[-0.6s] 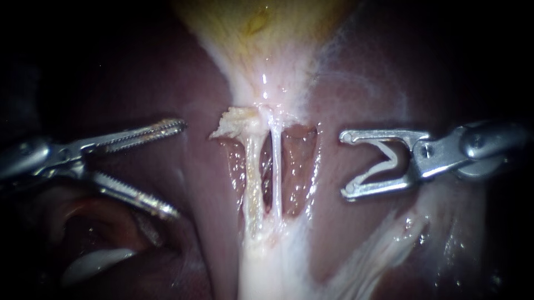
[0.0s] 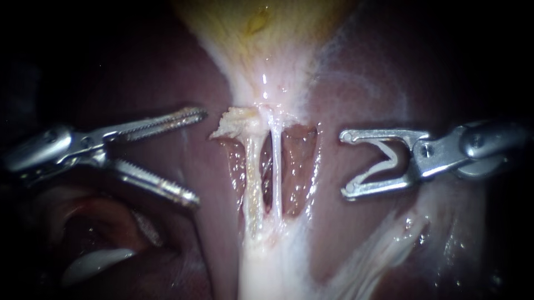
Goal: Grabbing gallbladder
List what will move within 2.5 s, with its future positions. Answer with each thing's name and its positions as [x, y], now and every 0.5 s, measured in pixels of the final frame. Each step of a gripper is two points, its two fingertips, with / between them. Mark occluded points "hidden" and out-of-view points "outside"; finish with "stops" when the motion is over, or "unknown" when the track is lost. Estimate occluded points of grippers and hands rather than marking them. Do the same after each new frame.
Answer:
left gripper: [206, 113]/[199, 203] [226, 107]/[222, 184] [245, 100]/[244, 164] [240, 110]/[239, 152] [234, 120]/[234, 140] [231, 126]/[231, 133]

